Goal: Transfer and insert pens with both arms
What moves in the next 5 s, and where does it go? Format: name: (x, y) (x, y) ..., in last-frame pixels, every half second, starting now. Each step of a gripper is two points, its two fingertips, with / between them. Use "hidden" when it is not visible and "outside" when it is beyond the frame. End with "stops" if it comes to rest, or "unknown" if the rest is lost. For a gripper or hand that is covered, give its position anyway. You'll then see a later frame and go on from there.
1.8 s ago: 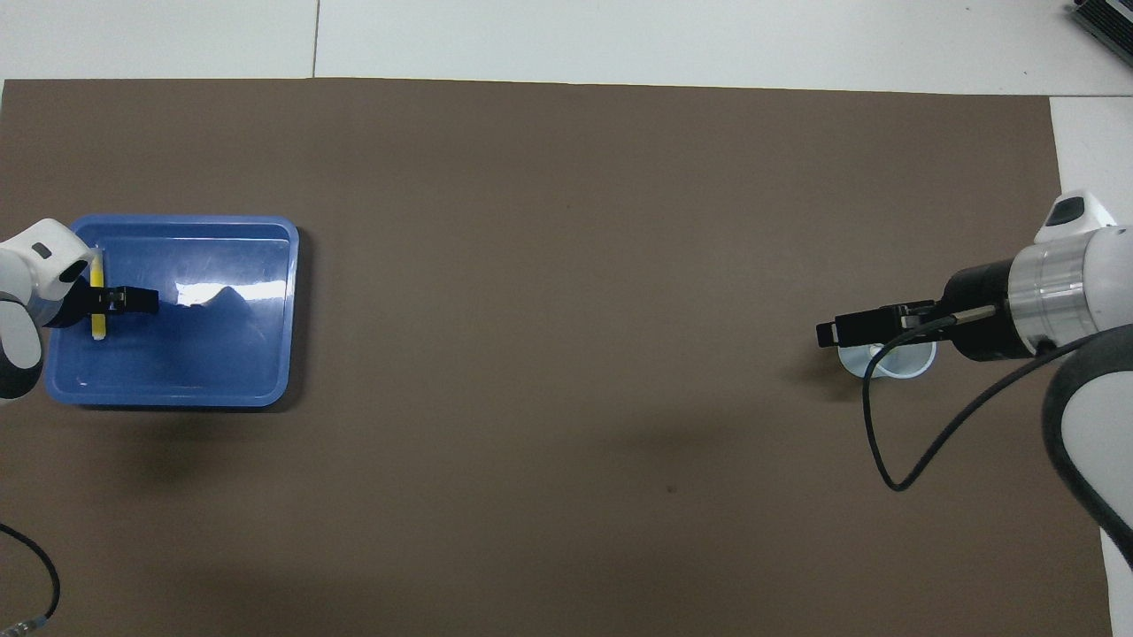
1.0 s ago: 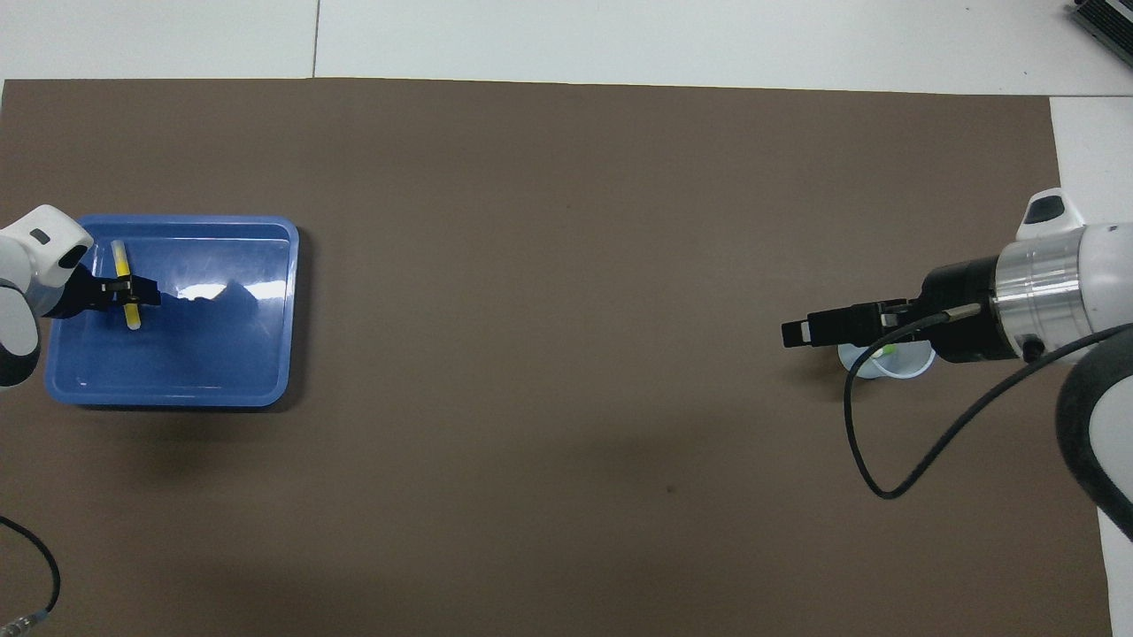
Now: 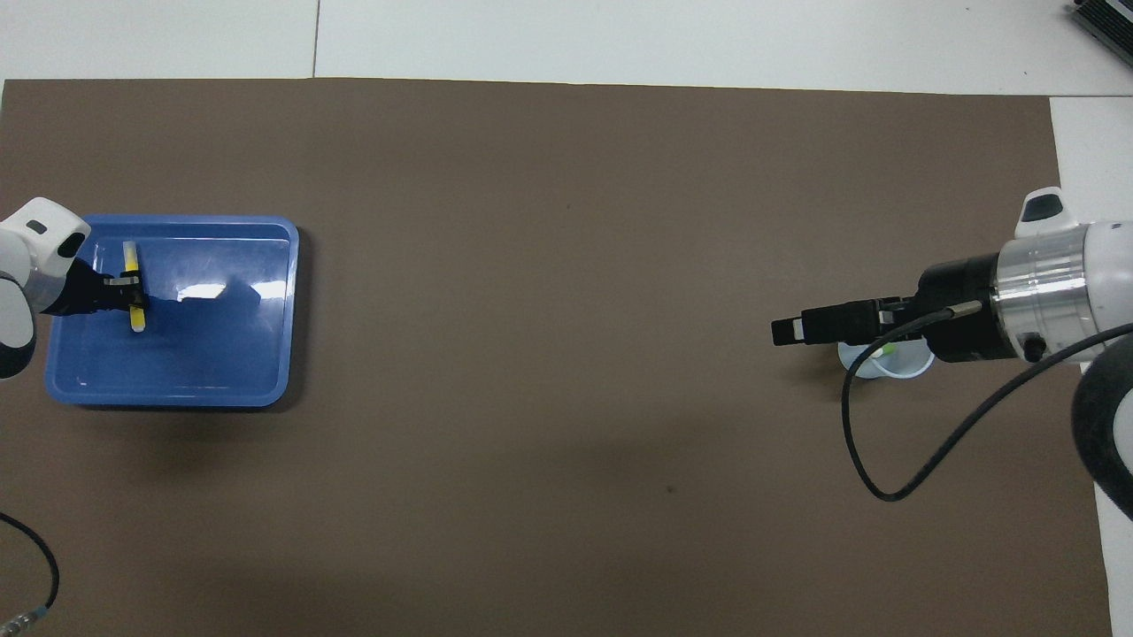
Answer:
yellow pen: (133, 287) (125, 292) (204, 294) (281, 301) (385, 300) (484, 325) (542, 366) (551, 380) stops
robot's left gripper: (140, 300)/(129, 302) (133, 285)/(122, 292) (219, 289)/(211, 300) (290, 294)/(285, 308) (390, 292)/(388, 308) (489, 313)/(490, 330) (546, 359)/(546, 377) (553, 371)/(553, 389) stops
robot's right gripper: (831, 331)/(775, 334) (807, 332)/(755, 334) (747, 344)/(697, 348) (704, 360)/(654, 362) (661, 359)/(609, 360) (616, 365)/(562, 367) (608, 362)/(560, 361) (599, 362)/(563, 361) (586, 367)/(560, 367) stops

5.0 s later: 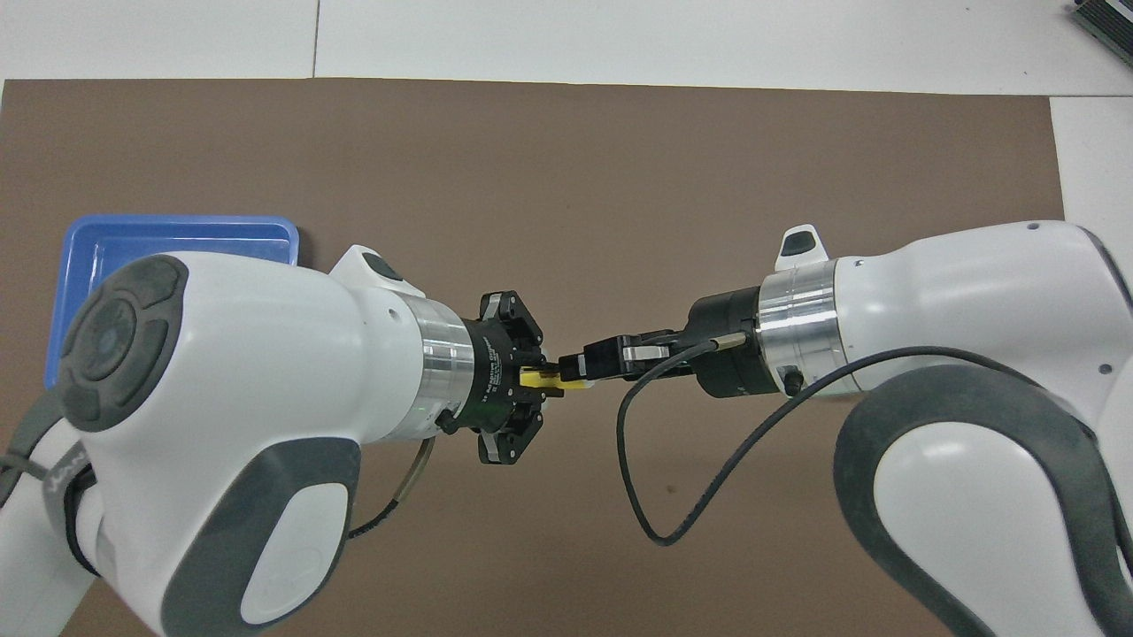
yellow pen: (551, 380) (548, 382) (551, 385) (562, 382) (625, 364) (727, 337) (807, 329) (865, 336) (904, 338) stops
robot's left gripper: (551, 369)/(552, 386) (550, 370)/(550, 388) (549, 363)/(550, 397) (500, 341)/(494, 443) (243, 266)/(227, 364) (99, 273)/(63, 363) (71, 297)/(9, 372) (63, 301)/outside (99, 282)/(29, 328) (144, 289)/(68, 317) (145, 308)/(63, 323)
robot's right gripper: (582, 370)/(563, 370) (576, 372)/(564, 373) (575, 375)/(563, 376) (594, 373)/(581, 375) (662, 352)/(648, 355) (759, 323)/(745, 327) (846, 319)/(830, 323) (903, 324)/(887, 328) (950, 326)/(933, 331) (961, 330)/(945, 335) (950, 337)/(935, 342)

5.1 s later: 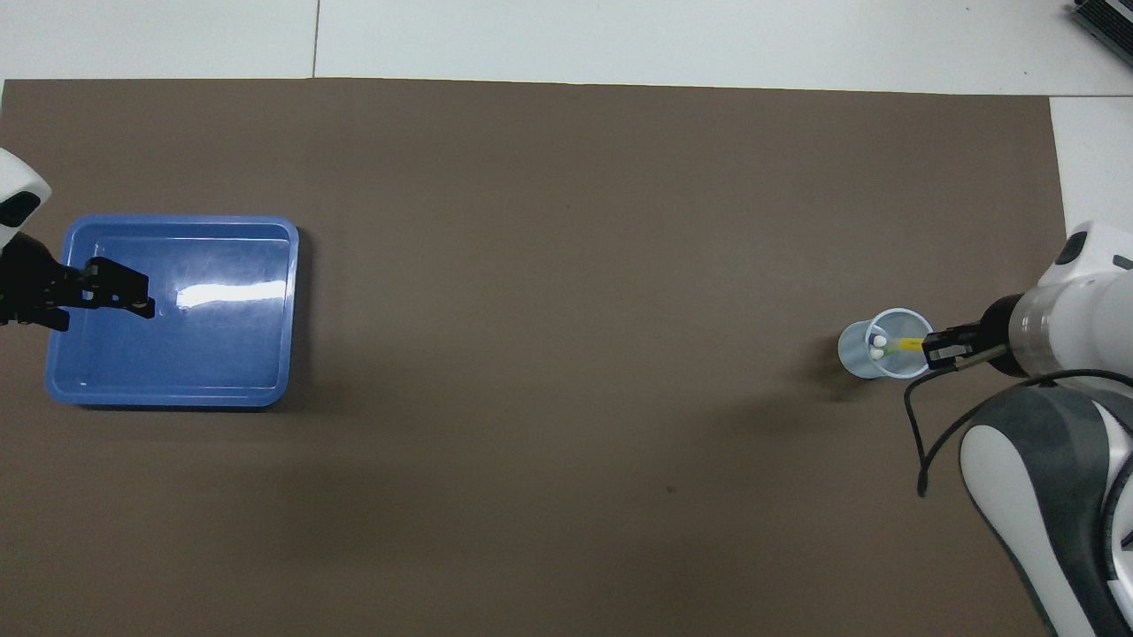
robot's left gripper: (144, 308)/(63, 321) (115, 296)/(26, 307) (109, 297)/(20, 308) (104, 313)/(12, 324) (111, 324)/(22, 335) (100, 326)/(9, 338) (122, 322)/(31, 330) (153, 321)/(60, 327) stops
robot's right gripper: (949, 337)/(934, 341) (938, 337)/(924, 341) (928, 335)/(914, 339) (951, 327)/(896, 343) (999, 310)/(924, 332) (1053, 291)/(968, 315) (1062, 274)/(973, 302) (1075, 259)/(983, 283) (1039, 255)/(950, 272) (1057, 246)/(965, 262) (1089, 253)/(996, 257)

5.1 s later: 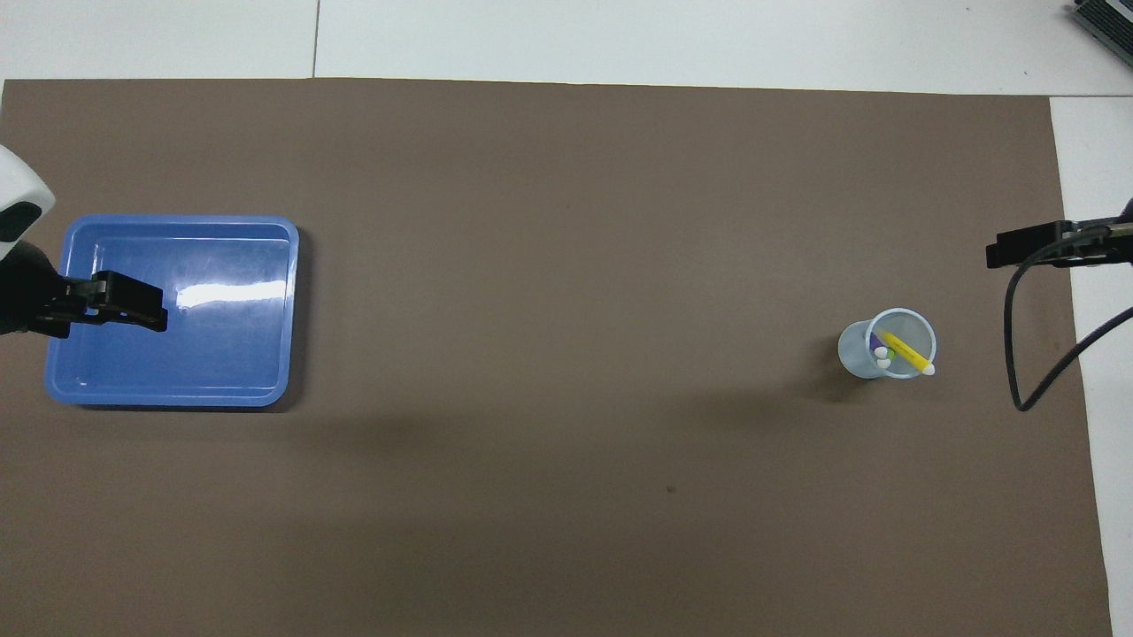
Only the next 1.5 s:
robot's right gripper: (1088, 254)/(995, 256) (1090, 256)/(997, 254) (1112, 245)/(1015, 242) (1112, 241)/(1015, 239)

